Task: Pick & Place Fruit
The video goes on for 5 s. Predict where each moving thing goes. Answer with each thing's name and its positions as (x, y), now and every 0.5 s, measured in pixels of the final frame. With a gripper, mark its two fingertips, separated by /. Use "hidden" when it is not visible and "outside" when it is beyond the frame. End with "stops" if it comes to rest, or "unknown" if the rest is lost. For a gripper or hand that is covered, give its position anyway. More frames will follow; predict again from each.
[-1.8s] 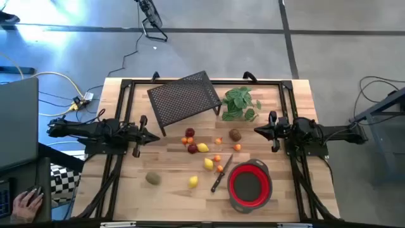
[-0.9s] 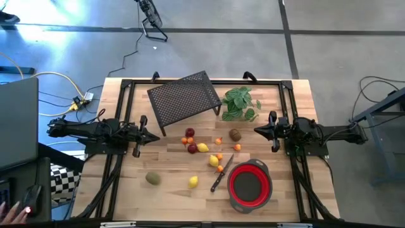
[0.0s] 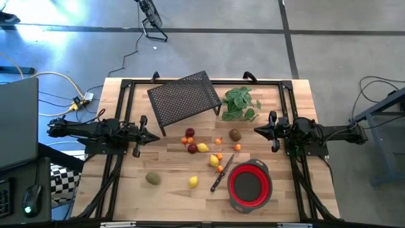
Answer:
robot's left gripper: (160, 140)/(160, 140) (160, 140)/(160, 140) (160, 140)/(160, 140) (160, 140)/(160, 140) (159, 138)/(159, 138) (159, 138)/(159, 138) (158, 136)/(158, 136) (159, 126)/(159, 126) (158, 120)/(158, 120) stops
robot's right gripper: (254, 130)/(254, 130) (254, 130)/(254, 130) (254, 130)/(254, 130) (254, 129)/(254, 129) (254, 127)/(254, 127) (254, 127)/(254, 127) (258, 120)/(258, 120) (269, 111)/(269, 111) (275, 106)/(275, 106) (268, 104)/(268, 104) (264, 105)/(264, 105)

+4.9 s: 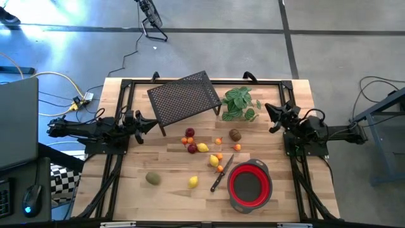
robot's right gripper: (265, 105)/(265, 105) (262, 108)/(262, 108) (258, 112)/(258, 112) (249, 121)/(249, 121) (247, 138)/(247, 138) (248, 154)/(248, 154) (250, 158)/(250, 158) (248, 161)/(248, 160) (245, 168)/(243, 159) stops

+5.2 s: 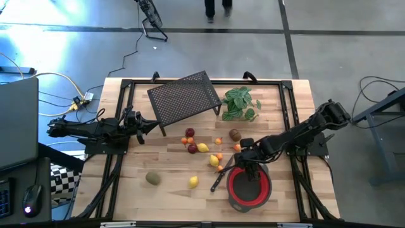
red and grey colander: (249, 186) (248, 184) (247, 179) (232, 164) (224, 148) (224, 137) (224, 128) (225, 123) (225, 123) (221, 130) (217, 133)
robot's left gripper: (160, 123)/(160, 123) (160, 123)/(160, 123) (160, 123)/(160, 123) (158, 122)/(158, 122) (160, 122)/(160, 122) (181, 124)/(181, 124) (193, 130)/(193, 130) (204, 140)/(204, 140) (206, 141)/(206, 142) (205, 138)/(203, 148) (205, 146)/(202, 155)
robot's right gripper: (244, 167)/(242, 161) (244, 165)/(244, 163) (246, 159)/(246, 159) (235, 145)/(235, 145) (233, 129)/(233, 129) (233, 121)/(233, 121) (237, 113)/(237, 112) (237, 110)/(237, 110) (237, 111)/(237, 110) (234, 117)/(234, 117) (229, 121)/(230, 121)

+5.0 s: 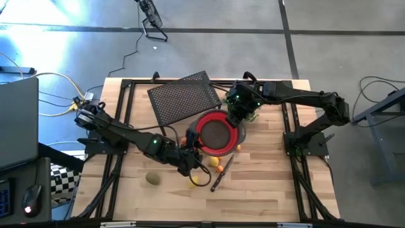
red and grey colander: (217, 133) (217, 136) (216, 138) (216, 139) (218, 139) (217, 139) (217, 139) (219, 137) (213, 119) (197, 89) (192, 77)
robot's left gripper: (205, 146)/(202, 155) (204, 147)/(203, 154) (204, 150)/(203, 155) (205, 152)/(204, 156) (206, 154)/(205, 156) (206, 155)/(206, 156) (206, 155)/(206, 156) (206, 155)/(206, 156) (207, 136)/(207, 137) (193, 104)/(193, 105) (195, 93)/(195, 93)
robot's right gripper: (229, 121)/(230, 121) (228, 124)/(229, 124) (227, 124)/(227, 124) (227, 124)/(227, 124) (226, 124)/(226, 123) (224, 123)/(226, 122) (224, 124)/(226, 121) (234, 114)/(236, 110) (261, 99)/(261, 96) (265, 96)/(265, 93) (259, 94)/(259, 91)

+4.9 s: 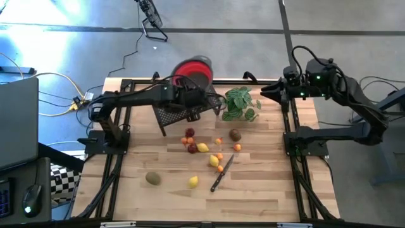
robot's left gripper: (194, 94)/(194, 95) (193, 89)/(194, 90) (195, 91)/(195, 92) (194, 95)/(194, 95) (195, 95)/(195, 97) (196, 97)/(197, 102) (204, 90)/(205, 97) (213, 96)/(214, 99) (216, 112)/(216, 112) (221, 123)/(222, 124) (209, 131)/(209, 131)
robot's right gripper: (260, 94)/(260, 91) (255, 94)/(255, 91) (253, 94)/(254, 91) (253, 94)/(254, 91) (253, 94)/(254, 91) (253, 94)/(254, 91) (253, 94)/(254, 91) (254, 97)/(255, 94) (256, 105)/(256, 102) (252, 113)/(252, 110) (249, 116)/(249, 113)

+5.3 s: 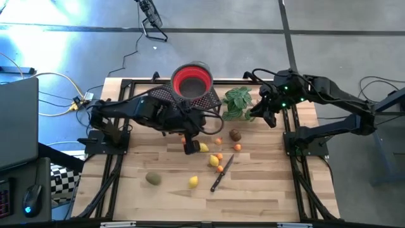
robot's left gripper: (204, 129)/(204, 129) (209, 133)/(209, 133) (205, 134)/(205, 134) (178, 125)/(178, 125) (166, 121)/(166, 121) stops
robot's right gripper: (250, 116)/(250, 113) (250, 112)/(251, 109) (249, 112)/(250, 109) (248, 112)/(249, 109) (244, 121)/(246, 118) (234, 142)/(237, 141) (223, 160)/(226, 158) (216, 171)/(218, 169) (207, 167)/(209, 165) stops

